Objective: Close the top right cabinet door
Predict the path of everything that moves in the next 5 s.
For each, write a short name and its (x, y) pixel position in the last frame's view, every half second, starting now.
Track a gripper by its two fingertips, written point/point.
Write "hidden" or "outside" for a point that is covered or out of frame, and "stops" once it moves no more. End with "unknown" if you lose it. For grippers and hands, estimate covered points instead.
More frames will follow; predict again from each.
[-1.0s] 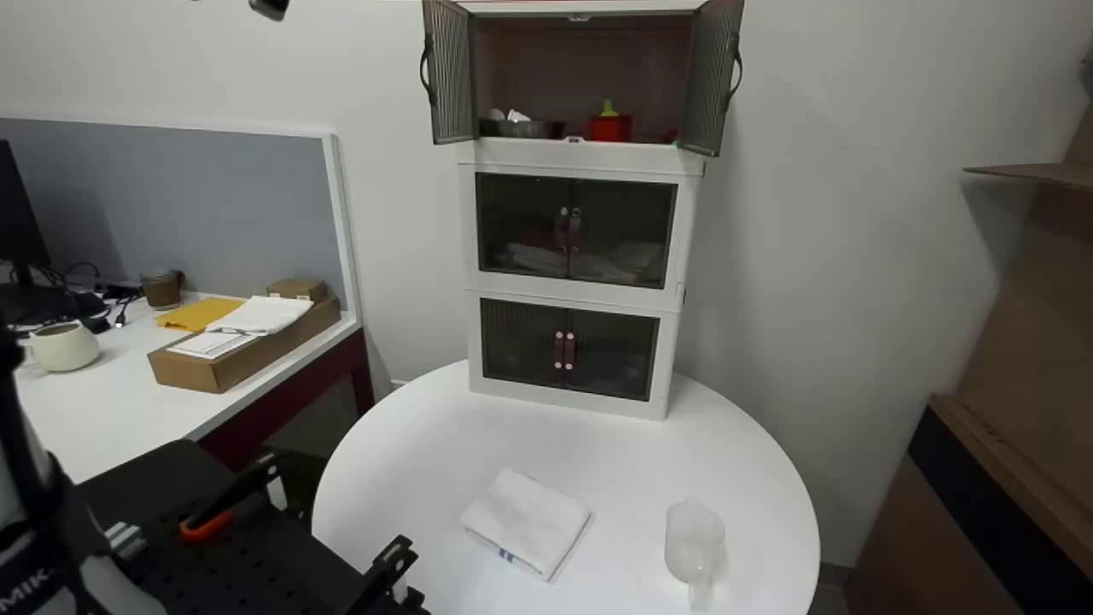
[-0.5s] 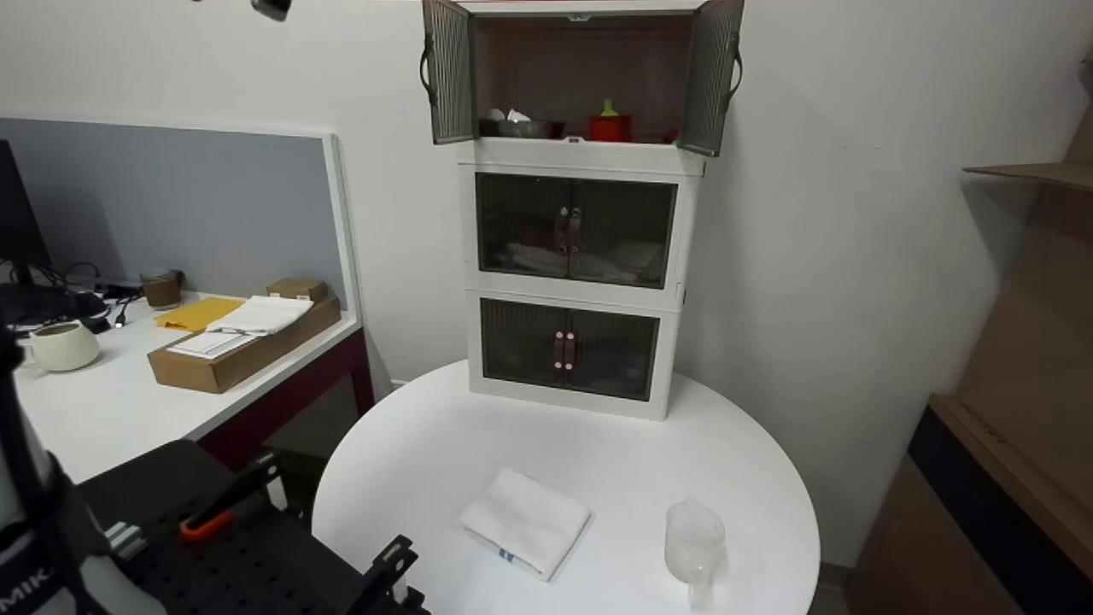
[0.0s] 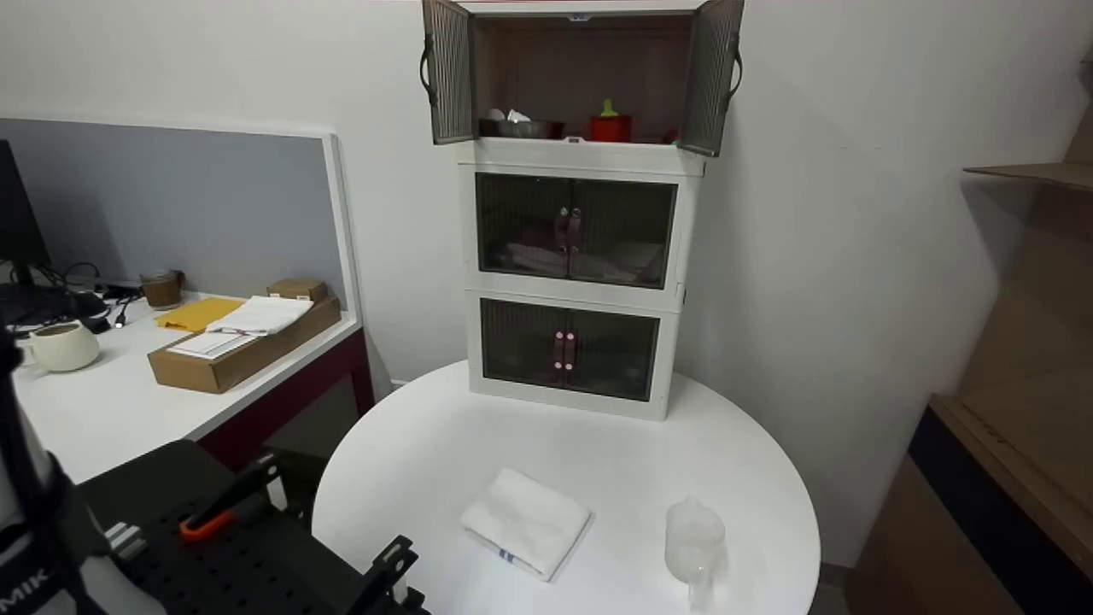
dark translucent cabinet door: (712, 77) (712, 77) (712, 77) (712, 77) (711, 77) (701, 75) (668, 75) (647, 75) stops
black robot gripper: outside outside outside outside outside (658, 7)/(710, 3) (619, 27)/(672, 23) (568, 19)/(621, 17) (546, 17)/(599, 19) (540, 23)/(593, 29) (570, 9)/(627, 12)

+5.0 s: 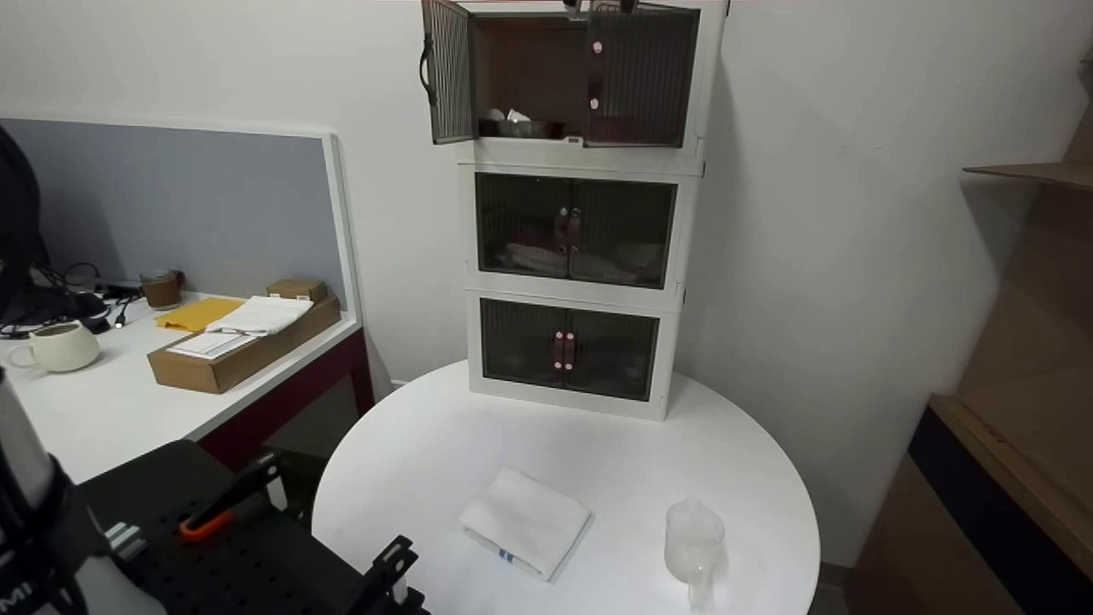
black robot gripper: (570, 9)/(627, 12) (618, 28)/(681, 11) (611, 67)/(675, 55) (606, 68)/(671, 51) (600, 69)/(668, 47) (601, 70)/(670, 45) (610, 72)/(676, 52) (610, 81)/(670, 65) (610, 86)/(669, 73) (588, 98)/(648, 95) (539, 132)/(600, 132)

